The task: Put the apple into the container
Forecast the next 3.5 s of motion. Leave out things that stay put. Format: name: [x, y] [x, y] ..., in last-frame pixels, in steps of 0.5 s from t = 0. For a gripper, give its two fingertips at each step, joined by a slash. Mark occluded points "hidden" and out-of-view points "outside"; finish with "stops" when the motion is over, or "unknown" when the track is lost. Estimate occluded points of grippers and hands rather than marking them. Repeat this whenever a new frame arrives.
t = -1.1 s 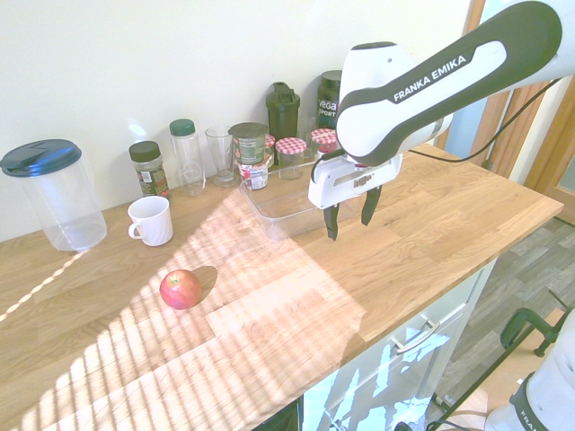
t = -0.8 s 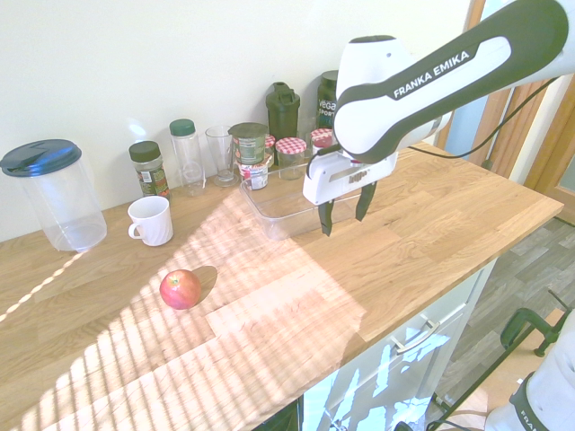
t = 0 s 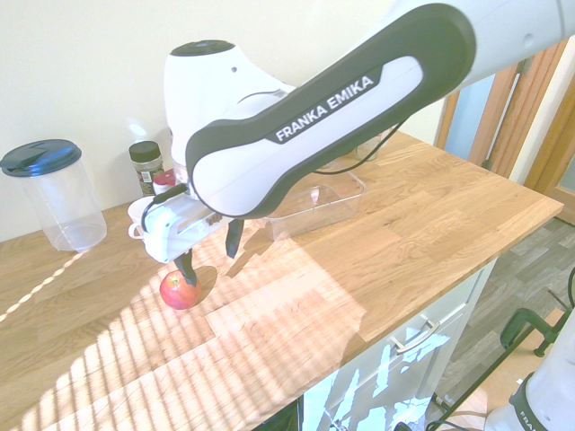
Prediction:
red apple: [181, 289] [181, 289] [181, 289] [177, 287] [203, 254] [291, 198] [321, 193] [319, 197]
robot gripper: [193, 285]/[231, 257] [168, 304]/[205, 271] [170, 312]/[202, 281] [167, 307]/[197, 279] [192, 273]/[223, 251] [280, 212]/[306, 199] [310, 204]/[335, 194] [308, 208]/[333, 198]

